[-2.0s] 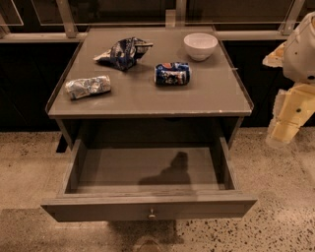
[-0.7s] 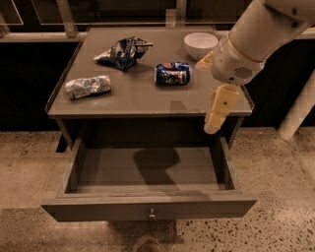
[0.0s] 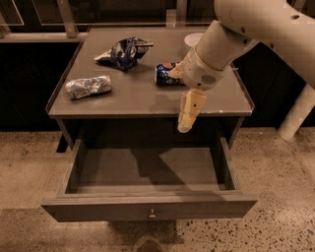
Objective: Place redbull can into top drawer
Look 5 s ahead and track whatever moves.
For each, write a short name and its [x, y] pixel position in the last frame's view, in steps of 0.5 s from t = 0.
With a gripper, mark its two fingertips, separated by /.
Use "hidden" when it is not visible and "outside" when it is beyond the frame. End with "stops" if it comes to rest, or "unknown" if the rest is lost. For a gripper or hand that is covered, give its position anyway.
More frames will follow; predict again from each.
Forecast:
robot gripper: [183, 130]/[169, 74] [172, 127]/[161, 71] [150, 119]/[139, 66] [130, 111]/[118, 62] [111, 105]/[97, 59] [100, 104]/[88, 64] [94, 104]/[83, 71] [89, 99]/[84, 77] [89, 96]/[85, 79] [89, 97]/[84, 79] [92, 97]/[87, 78]

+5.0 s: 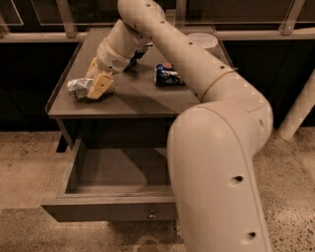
silver redbull can: [91, 87] [101, 86] [113, 88] [126, 101] [125, 111] [123, 124] [137, 146] [156, 151] [168, 155] [167, 163] [166, 167]
robot gripper: [92, 97]/[87, 78] [102, 97]/[96, 76] [114, 102]/[107, 76] [124, 117]/[121, 88] [121, 127]/[120, 97] [119, 140]/[121, 110] [134, 163]/[140, 133] [153, 166]/[161, 141] [163, 168]/[173, 147] [161, 176]/[174, 158] [160, 179]/[173, 162]

